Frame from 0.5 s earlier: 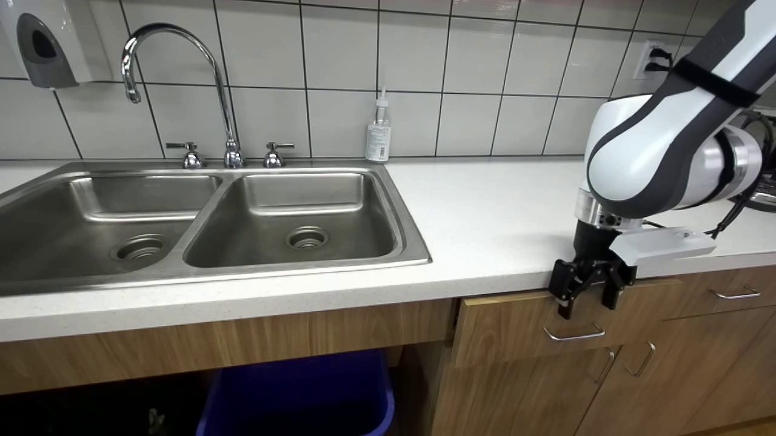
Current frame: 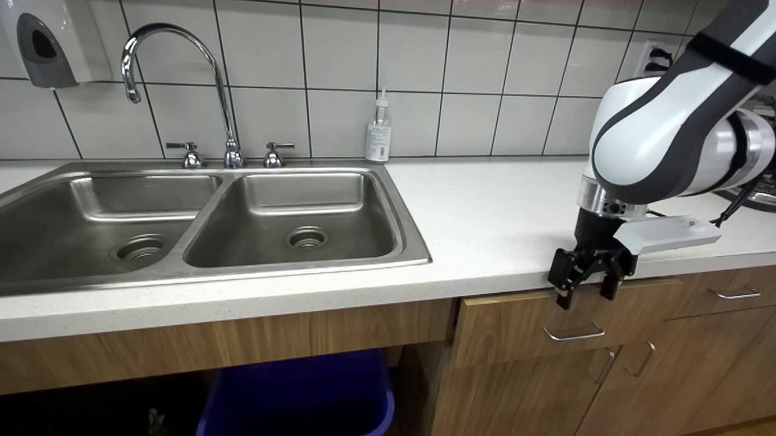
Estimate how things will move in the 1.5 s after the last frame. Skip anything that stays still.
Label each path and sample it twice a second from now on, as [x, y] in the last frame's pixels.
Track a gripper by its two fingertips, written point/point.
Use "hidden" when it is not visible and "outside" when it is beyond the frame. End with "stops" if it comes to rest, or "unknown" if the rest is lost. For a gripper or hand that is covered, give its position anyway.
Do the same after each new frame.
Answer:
gripper: [603, 297]/[565, 308] [603, 276]/[566, 286] [604, 260]/[567, 271] [603, 241]/[565, 251]

